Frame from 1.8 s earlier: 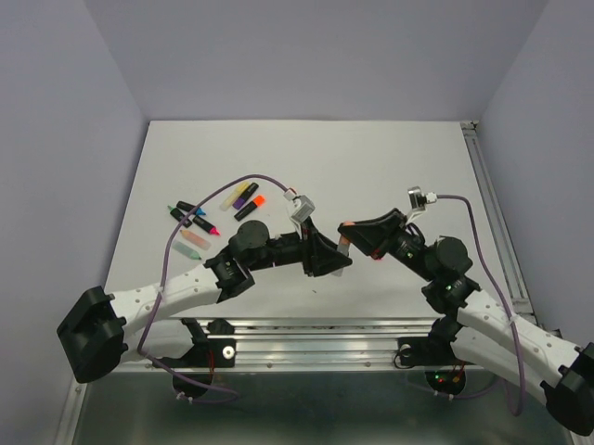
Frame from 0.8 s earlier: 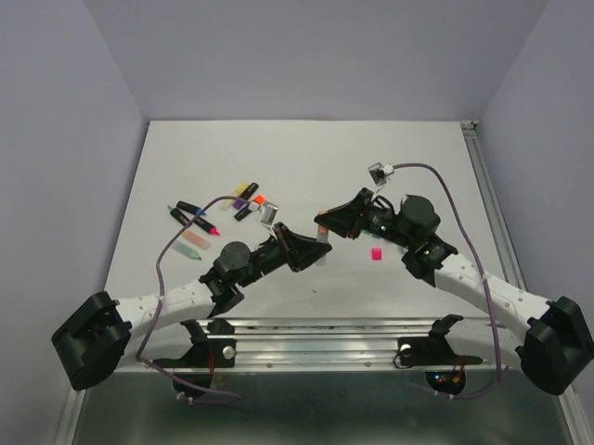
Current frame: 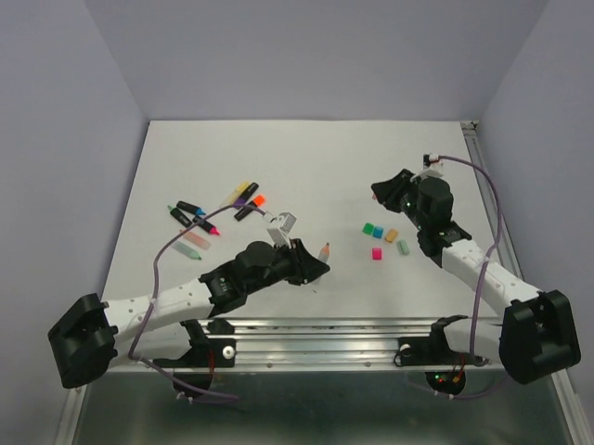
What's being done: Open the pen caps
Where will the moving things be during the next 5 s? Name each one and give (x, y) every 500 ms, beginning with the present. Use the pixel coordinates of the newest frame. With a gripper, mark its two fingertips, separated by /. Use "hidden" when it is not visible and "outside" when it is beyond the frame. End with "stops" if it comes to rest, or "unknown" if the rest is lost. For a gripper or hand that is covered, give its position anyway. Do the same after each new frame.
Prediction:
translucent pastel orange highlighter: (321, 261) hidden hidden (231, 255) (224, 260) (219, 263) stops
pastel orange cap: (376, 196) (387, 232) (389, 249) stops
black highlighter with orange tip: (249, 208) (249, 208) (249, 208) (249, 208) (249, 208) (249, 208) (249, 208) (249, 208) (249, 208) (254, 209) (262, 210)
robot's left gripper: (324, 264)/(327, 265) (276, 264)/(280, 262) (257, 256)/(262, 254) (234, 255)/(238, 252) (220, 260)/(226, 256) (213, 260)/(237, 246) (232, 217)/(261, 211) (233, 209)/(260, 208) (234, 213)/(261, 214) (246, 213)/(267, 214) (252, 209)/(273, 210)
robot's right gripper: (374, 183)/(378, 185) (388, 234)/(394, 236) (387, 245)/(396, 248) (377, 235)/(400, 245) (373, 232)/(398, 242) (374, 233)/(399, 244) (372, 232)/(396, 241) stops

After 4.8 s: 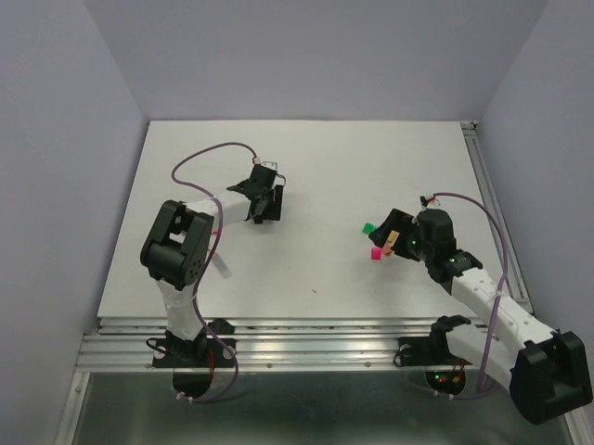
black highlighter with orange tip: (262, 210) (263, 210) (273, 212) (318, 225) (329, 243) (329, 251) (329, 249) (330, 299) hidden hidden hidden
bright orange cap: hidden hidden hidden (321, 214) (334, 231) (335, 238) (333, 234) (372, 170) (371, 195) (368, 231) (366, 245)
robot's left gripper: (252, 213)/(273, 216) (259, 208)/(269, 208) (263, 215)/(270, 215) (316, 233)/(323, 235) (326, 245)/(334, 248) (327, 247)/(335, 251) (327, 246)/(335, 249) (324, 296)/(333, 299) (317, 269)/(326, 270) (261, 247)/(270, 244) (246, 251)/(254, 248)
robot's right gripper: (369, 235)/(393, 244) (369, 235)/(393, 244) (366, 236)/(389, 243) (356, 227)/(373, 233) (335, 229)/(352, 235) (329, 231)/(334, 233) (331, 224)/(334, 225) (368, 164)/(371, 167) (369, 194)/(373, 196) (363, 227)/(367, 228) (359, 245)/(366, 246)

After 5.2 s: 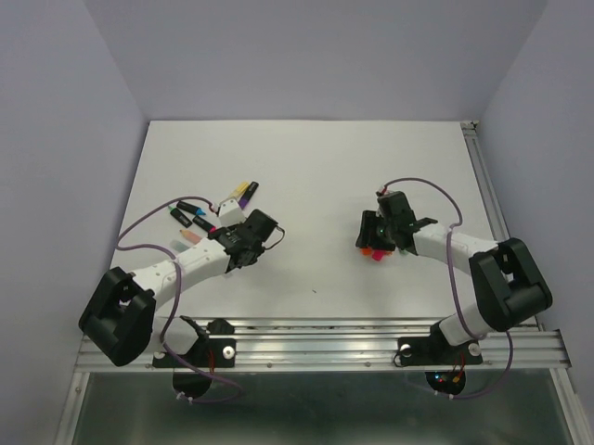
purple cap: (241, 204) (241, 204) hidden hidden (241, 204) (241, 204) (243, 205) (246, 205) (249, 205) (253, 206) (253, 212)
robot's left gripper: (244, 251)/(252, 247) (231, 249)/(239, 244) (223, 254)/(231, 250) (217, 246)/(244, 233) (242, 177)/(272, 176) (244, 190)/(271, 192) (243, 193)/(270, 196) (243, 192)/(268, 194) (247, 192)/(264, 194) (253, 192)/(260, 193) (263, 203)/(271, 201)
robot's right gripper: (357, 244)/(372, 245) (354, 219)/(380, 220) (358, 219)/(385, 220) (358, 220)/(385, 221) (356, 221)/(382, 222) (357, 220)/(383, 221) (357, 220)/(383, 221) (356, 221)/(383, 222) (356, 221)/(383, 222) (356, 221)/(383, 222) (338, 234)/(357, 232)

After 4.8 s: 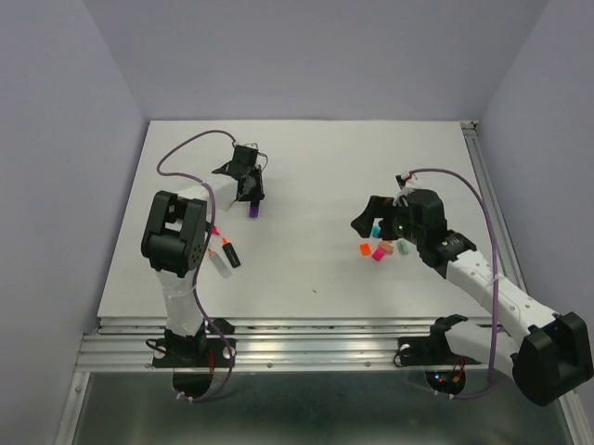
black highlighter with purple tip: (255, 202) hidden hidden hidden hidden hidden hidden hidden (255, 247) (252, 251) (251, 251)
purple cap: (253, 212) hidden hidden hidden hidden (301, 288) hidden hidden hidden hidden (364, 267)
robot's left gripper: (254, 198)/(261, 198) (285, 216)/(293, 213) (296, 231)/(302, 226) (301, 230)/(308, 225) (302, 228)/(309, 223) (279, 200)/(285, 195) (261, 190)/(268, 185) (251, 230)/(259, 226) (247, 245)/(255, 241) stops
robot's right gripper: (350, 224)/(375, 223) (313, 256)/(330, 249) (293, 261)/(315, 256) (297, 249)/(311, 247) (304, 245)/(308, 245) (294, 273)/(297, 272) (311, 288)/(314, 288) (348, 264)/(354, 264) (353, 258)/(358, 258) (356, 264)/(366, 264) (348, 248)/(379, 250)

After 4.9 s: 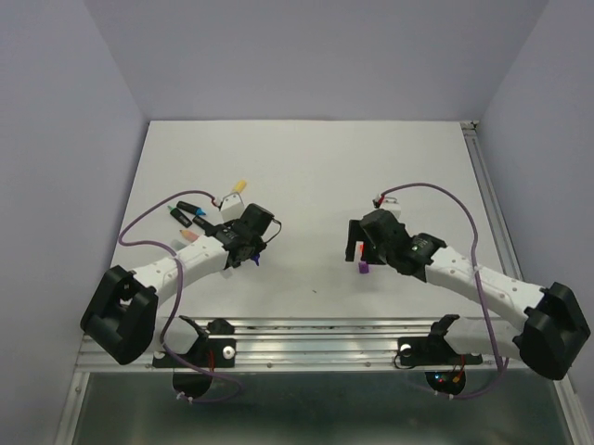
black highlighter with purple tip: (252, 251) (245, 248) (240, 246) (240, 246) (240, 246) (240, 246) (240, 246) hidden (240, 246) stops
pastel yellow highlighter: (234, 196) (234, 196) (234, 196) (234, 196) (234, 196) (234, 196) (241, 195) (296, 220) (322, 250) (329, 259) (329, 258)
pastel yellow cap: (240, 185) (240, 185) (240, 185) (240, 185) hidden hidden hidden (313, 211) (329, 238) (335, 247) (334, 246)
robot's left gripper: (247, 247)/(255, 244) (240, 242)/(248, 238) (226, 241)/(253, 230) (223, 187)/(252, 183) (223, 189)/(250, 189) (230, 196)/(244, 196) (242, 198)/(249, 198) (291, 211)/(298, 213) (320, 247)/(327, 250) (329, 254)/(336, 257) (330, 252)/(338, 256)
robot's right gripper: (348, 250)/(378, 252) (350, 247)/(381, 250) (351, 248)/(381, 251) (350, 251)/(380, 253) (349, 253)/(379, 254) (349, 253)/(379, 254) (348, 251)/(378, 252) (334, 238)/(358, 242) (330, 229)/(352, 235) (327, 231)/(344, 236) (330, 236)/(337, 239)

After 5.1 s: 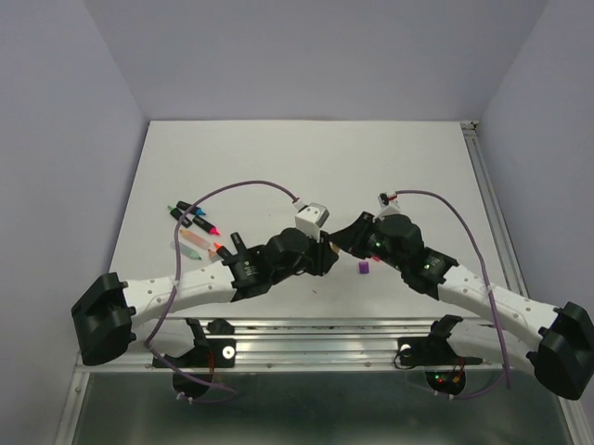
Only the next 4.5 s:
pastel yellow highlighter: (329, 258) (322, 272) (314, 310) hidden hidden hidden (260, 234) (228, 210) (222, 213) (218, 214)
pastel yellow cap: (334, 246) (330, 250) hidden hidden hidden hidden (362, 235) stops
robot's left gripper: (330, 252)/(337, 255) (323, 260)/(330, 262) (313, 305)/(320, 308) (300, 263)/(308, 263) (280, 254)/(288, 253) (276, 255)/(284, 253) (254, 219)/(261, 216) (222, 208)/(229, 204) (211, 212)/(229, 203) (189, 201)/(214, 181)
robot's right gripper: (331, 235)/(334, 236) (326, 239)/(330, 240) (360, 192)/(365, 195) (362, 225)/(367, 227) (364, 238)/(373, 241) (360, 234)/(386, 243) (365, 218)/(393, 228) (368, 222)/(396, 231) (369, 225)/(398, 234) (377, 227)/(405, 238)

